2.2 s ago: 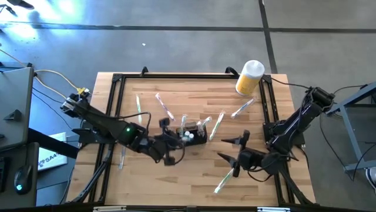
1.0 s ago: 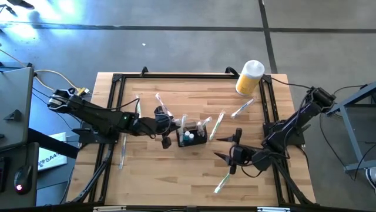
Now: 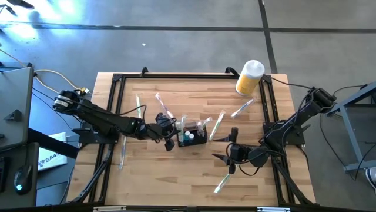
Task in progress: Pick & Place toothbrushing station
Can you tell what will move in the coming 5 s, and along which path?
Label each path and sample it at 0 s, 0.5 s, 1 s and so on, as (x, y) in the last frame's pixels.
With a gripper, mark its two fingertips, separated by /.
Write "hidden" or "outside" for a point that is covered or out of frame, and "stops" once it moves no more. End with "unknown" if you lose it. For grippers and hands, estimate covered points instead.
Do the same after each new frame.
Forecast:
robot's left gripper: (180, 130)/(181, 130) (182, 131)/(182, 131) (181, 130)/(183, 133) (180, 129)/(182, 135) (174, 120)/(178, 126) (154, 109)/(159, 115) (132, 115)/(139, 118) (137, 115)/(144, 117) (138, 118)/(144, 119) (140, 120)/(143, 122) (142, 117)/(142, 117)

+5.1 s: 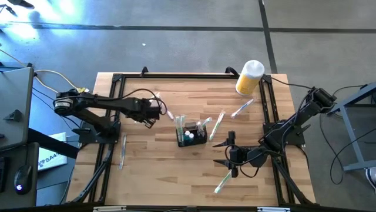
wrapped green toothbrush: (147, 108) (164, 134) (180, 159) (189, 165) (196, 170) (199, 169) (201, 168) (201, 164) (202, 160) (203, 157) (203, 157)
robot's left gripper: (140, 114)/(140, 114) (158, 114)/(158, 114) (175, 146)/(175, 146) (186, 157)/(186, 157) (193, 158)/(193, 158) (199, 154)/(199, 154) (199, 156)/(199, 156) (196, 153)/(196, 153) (198, 150)/(198, 150) (200, 146)/(200, 146) (200, 146)/(200, 146)
robot's right gripper: (213, 160)/(213, 147) (214, 163)/(212, 151) (218, 176)/(213, 163) (208, 157)/(207, 146) (206, 161)/(203, 151) (202, 163)/(200, 153) stops

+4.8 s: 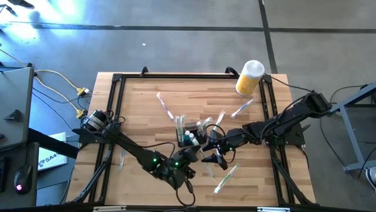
wrapped green toothbrush: (203, 157) (204, 156) (205, 156) (206, 156) (209, 154) (215, 150) (216, 145) (210, 139) (206, 136) (202, 133) (201, 131)
robot's left gripper: (200, 146)/(200, 146) (201, 148)/(201, 148) (202, 153)/(202, 153) (203, 154)/(201, 154) (200, 157)/(198, 158) (177, 140)/(177, 146) (172, 141)/(173, 147) (177, 156)/(176, 161) (179, 160)/(177, 166) (182, 160)/(180, 166) (184, 161)/(182, 167)
robot's right gripper: (201, 161)/(200, 152) (201, 158)/(200, 155) (201, 155)/(201, 155) (201, 155)/(201, 154) (202, 154)/(202, 153) (211, 141)/(211, 140) (211, 138)/(211, 137) (204, 133)/(204, 132) (200, 132)/(200, 131) stops

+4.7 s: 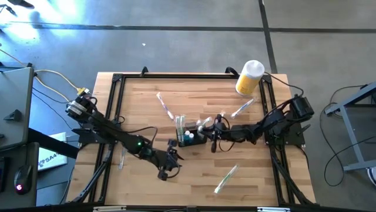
wrapped green toothbrush: (217, 125) (217, 125) (217, 125) (217, 125) (217, 125) (217, 125) (217, 125) (216, 130) (219, 143) (223, 155) (223, 154)
robot's left gripper: (184, 160)/(182, 165) (184, 162)/(182, 167) (183, 162)/(182, 168) (183, 162)/(181, 167) (183, 162)/(181, 167) (183, 162)/(181, 167) (183, 162)/(181, 167) (183, 163)/(181, 169) (182, 165)/(181, 170) (188, 160)/(186, 166) (194, 140)/(194, 146)
robot's right gripper: (199, 131)/(199, 130) (199, 131)/(199, 129) (199, 136)/(200, 129) (211, 143)/(211, 133) (216, 140)/(215, 131) (212, 137)/(211, 129) (213, 140)/(212, 132) (213, 138)/(213, 138) (219, 146)/(219, 146) (220, 162)/(220, 162) (219, 159)/(219, 159)

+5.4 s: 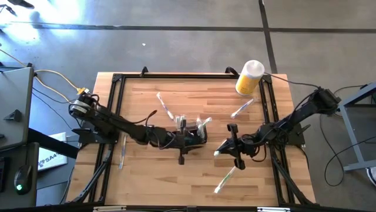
wrapped green toothbrush: (222, 147) (216, 142) (211, 141) (208, 141) (205, 140) (200, 140) (196, 140) (190, 137) (182, 131) stops
robot's left gripper: (203, 141)/(203, 148) (209, 139)/(208, 146) (210, 140)/(210, 146) (210, 141)/(209, 148) (210, 142)/(209, 147) (209, 145)/(209, 145) (206, 143)/(206, 144) (182, 135)/(183, 135) (176, 125)/(176, 125) (178, 130)/(178, 130) (178, 132)/(178, 132)
robot's right gripper: (217, 153)/(217, 153) (212, 148)/(212, 147) (206, 146)/(206, 146) (205, 146)/(205, 145) (205, 145)/(205, 145) (204, 144)/(204, 143) (208, 144)/(210, 135) (211, 152)/(213, 142) stops

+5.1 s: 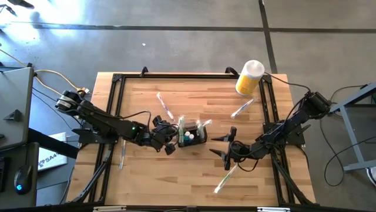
wrapped blue toothbrush: (123, 151) (123, 151) (123, 151) (123, 151) (123, 151) (123, 151) (123, 151) (123, 151) (123, 151) (129, 154) (146, 166)
robot's left gripper: (178, 132)/(178, 132) (179, 131)/(180, 131) (178, 130)/(180, 134) (178, 131)/(180, 135) (167, 130)/(168, 135) (141, 145)/(144, 149) (127, 154)/(131, 157) (120, 159)/(125, 161) (119, 160)/(123, 162) (122, 162)/(122, 163) (139, 176)/(140, 176)

